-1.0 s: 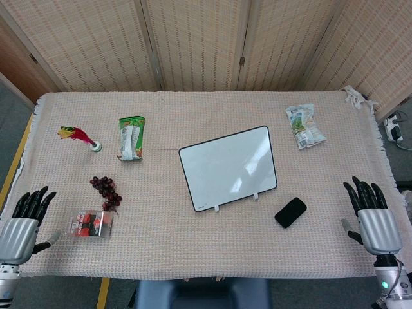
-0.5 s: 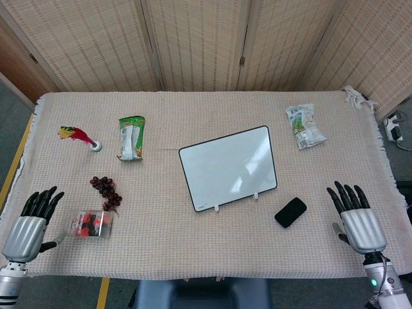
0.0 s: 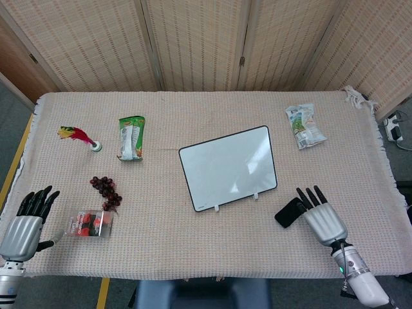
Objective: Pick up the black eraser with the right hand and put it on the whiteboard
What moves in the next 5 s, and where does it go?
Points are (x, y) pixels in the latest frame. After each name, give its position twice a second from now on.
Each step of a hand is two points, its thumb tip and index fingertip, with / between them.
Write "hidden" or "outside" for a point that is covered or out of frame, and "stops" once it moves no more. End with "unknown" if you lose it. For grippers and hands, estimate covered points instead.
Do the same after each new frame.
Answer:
black eraser: (290, 212) (290, 212) (290, 212) (290, 212) (290, 213) (281, 203) (261, 181) (247, 167) (243, 168) stops
right robot hand: (298, 205)/(297, 189) (287, 203)/(285, 187) (286, 203)/(284, 187) (284, 201)/(282, 186) (283, 202)/(280, 184) (277, 192)/(276, 176) (259, 173)/(259, 155) (245, 160)/(247, 142) (241, 166)/(234, 149) (248, 173)/(241, 158) (318, 229)/(312, 194)

